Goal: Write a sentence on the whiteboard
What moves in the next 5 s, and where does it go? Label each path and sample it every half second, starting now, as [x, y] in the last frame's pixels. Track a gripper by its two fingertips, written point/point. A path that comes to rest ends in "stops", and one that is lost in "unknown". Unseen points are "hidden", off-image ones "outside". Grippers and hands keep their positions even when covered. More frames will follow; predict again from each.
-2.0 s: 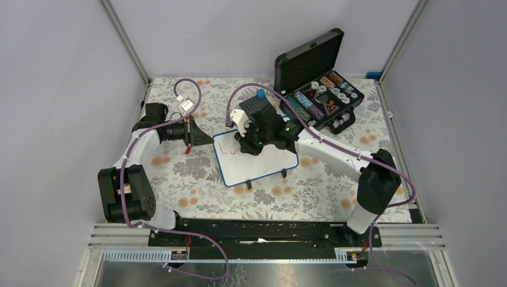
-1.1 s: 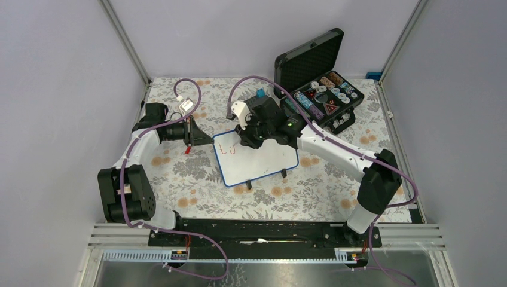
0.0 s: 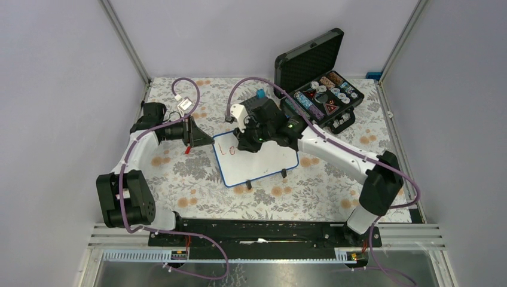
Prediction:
red marker: [240, 147] [249, 147] [249, 149] [249, 148] [248, 144] [248, 143] [249, 143] [250, 145] [251, 146] [252, 142] [254, 141]
robot's right gripper: [239, 147]/[240, 146] [249, 148]/[250, 146] [247, 150]/[248, 148] [247, 149]/[248, 147] [247, 144]/[248, 142] [246, 143]/[247, 142] [247, 143]/[248, 141] [249, 147]/[250, 145] [250, 147]/[250, 146] [251, 143]/[252, 142] [253, 141]/[254, 139]

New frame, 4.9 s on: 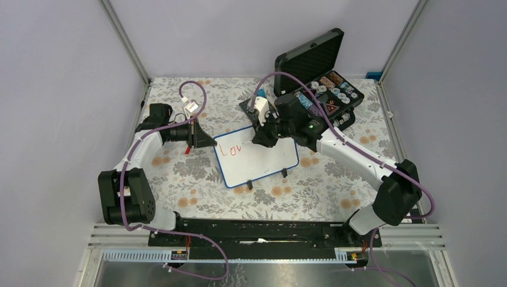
robot's right gripper: [253, 141]/[254, 139] [254, 143]/[255, 141] [253, 145]/[254, 143] [257, 143]/[258, 141] [258, 141]/[259, 140] [257, 141]/[258, 139] [255, 142]/[255, 141] [253, 145]/[254, 143] [255, 147]/[256, 146] [258, 145]/[259, 144] [265, 140]/[266, 138]

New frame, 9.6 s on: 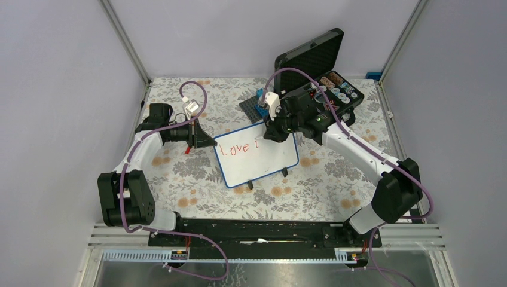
red marker: [266, 136] [268, 134] [269, 133] [271, 135] [271, 136] [270, 137] [270, 138] [272, 140] [273, 141] [271, 147] [265, 157]
robot's right gripper: [265, 136]/[266, 135] [265, 136]/[266, 135] [269, 132]/[270, 130] [271, 136]/[272, 134] [270, 137]/[271, 135] [269, 138]/[270, 136] [269, 139]/[270, 138] [271, 140]/[272, 138] [273, 143]/[274, 141] [269, 145]/[270, 144] [264, 157]/[264, 155]

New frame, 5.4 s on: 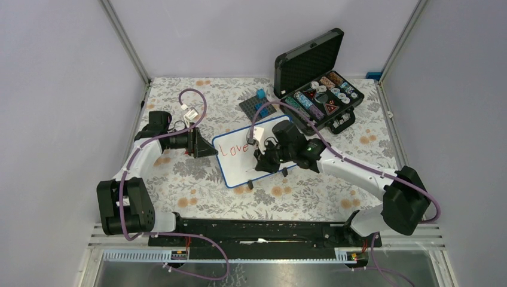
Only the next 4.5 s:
red marker: [257, 167] [246, 171] [241, 174] [240, 173] [241, 171] [239, 169] [239, 171] [242, 173] [244, 171] [245, 169]
robot's right gripper: [256, 168]/[256, 166] [240, 175]/[240, 173] [239, 175]/[239, 173] [240, 174]/[240, 172] [242, 171]/[243, 169] [239, 167]/[240, 165] [238, 172]/[239, 170] [243, 177]/[243, 175] [244, 172]/[245, 170] [246, 170]/[246, 168]

